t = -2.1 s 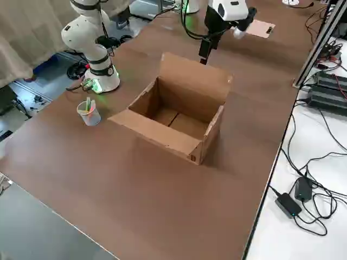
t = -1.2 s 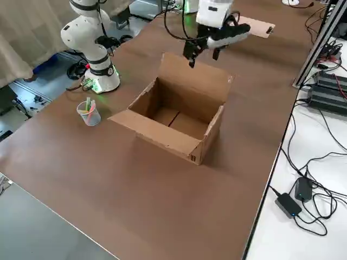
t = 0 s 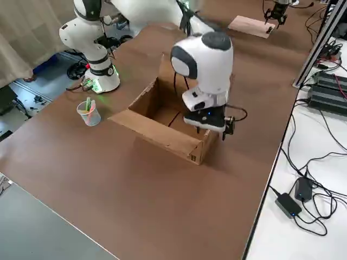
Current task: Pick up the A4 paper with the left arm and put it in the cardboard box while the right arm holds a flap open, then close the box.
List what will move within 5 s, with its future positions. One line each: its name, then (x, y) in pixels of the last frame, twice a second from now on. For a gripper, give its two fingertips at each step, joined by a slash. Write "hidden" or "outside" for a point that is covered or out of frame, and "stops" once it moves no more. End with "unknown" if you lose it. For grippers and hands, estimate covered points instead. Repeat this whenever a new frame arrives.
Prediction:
cardboard box: (176, 110) (176, 110) (176, 110) (175, 108) (175, 107) (192, 86) (215, 61) (223, 48) (228, 41) (229, 43) (229, 44)
robot's left gripper: (277, 28)/(266, 24) (275, 31)/(264, 26) (274, 32)/(266, 29) (273, 31)/(269, 30) (273, 30)/(270, 29) (280, 17)/(276, 16) outside outside outside outside outside
robot's right gripper: (200, 131)/(223, 137) (198, 135)/(220, 142) (200, 139)/(215, 144) (205, 143)/(207, 144) (207, 139)/(208, 139) (226, 104)/(227, 104) (240, 70)/(241, 70) (246, 51)/(246, 51) (250, 47)/(250, 47) (250, 52)/(251, 52) (248, 53)/(249, 53)

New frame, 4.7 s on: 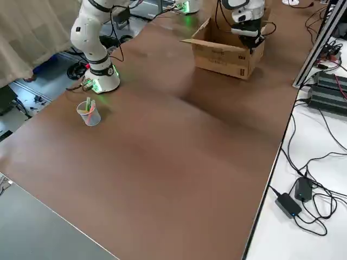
robot's left gripper: outside outside outside outside outside outside outside (266, 12)/(260, 12) (262, 22)/(256, 23) (256, 31)/(250, 30) (249, 36)/(244, 35)
robot's right gripper: (251, 52)/(251, 53) (248, 55)/(249, 55) (247, 56)/(250, 56) (241, 52)/(255, 53) (239, 27)/(257, 27) (226, 26)/(244, 26) (212, 46)/(229, 42) (194, 59)/(210, 50) (192, 61)/(207, 51) (192, 64)/(206, 53) (201, 66)/(213, 55)

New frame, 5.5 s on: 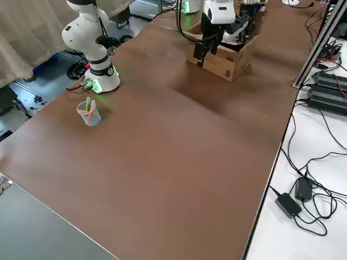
robot's left gripper: (245, 42)/(240, 41) (258, 30)/(244, 28) (265, 1)/outside (256, 9)/(255, 9) (242, 20)/(242, 20) (238, 28)/(238, 28) (236, 34)/(235, 34) (236, 36)/(236, 36) (256, 19)/(248, 16) (277, 4)/outside outside
robot's right gripper: (201, 66)/(213, 54) (200, 64)/(211, 53) (192, 61)/(203, 50) (187, 59)/(197, 48) (186, 58)/(193, 51) (193, 49)/(193, 49) (194, 47)/(194, 47) (202, 33)/(202, 33) (208, 29)/(208, 29) (209, 36)/(209, 36) (209, 37)/(209, 36)

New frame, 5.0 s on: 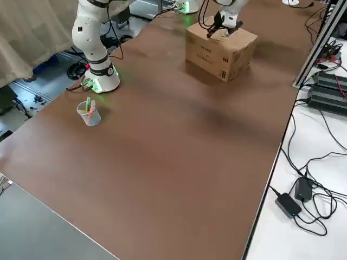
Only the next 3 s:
robot's right gripper: (209, 37)/(209, 36) (209, 36)/(209, 36) (212, 31)/(212, 31) (217, 25)/(217, 25) (209, 57)/(213, 54) (199, 67)/(208, 59) (205, 67)/(218, 56)

